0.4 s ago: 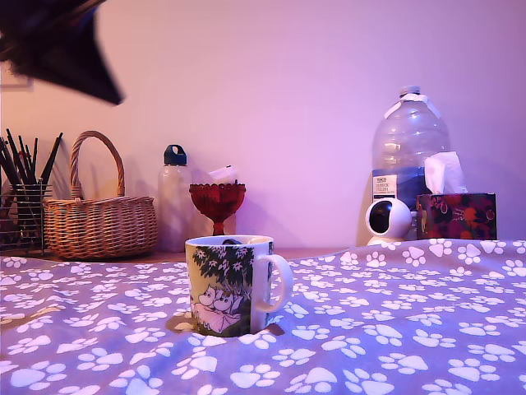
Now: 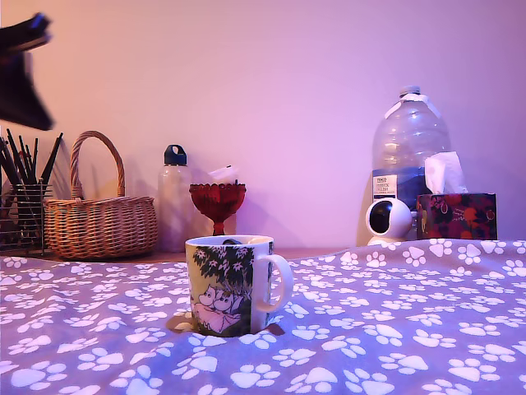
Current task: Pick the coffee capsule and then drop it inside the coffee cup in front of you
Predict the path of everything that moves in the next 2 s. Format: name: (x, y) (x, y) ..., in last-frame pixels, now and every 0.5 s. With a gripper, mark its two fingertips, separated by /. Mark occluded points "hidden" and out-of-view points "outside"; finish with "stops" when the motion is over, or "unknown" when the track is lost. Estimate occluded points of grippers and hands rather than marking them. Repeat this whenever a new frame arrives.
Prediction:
gripper: (49, 126)/(50, 125) outside outside outside unknown

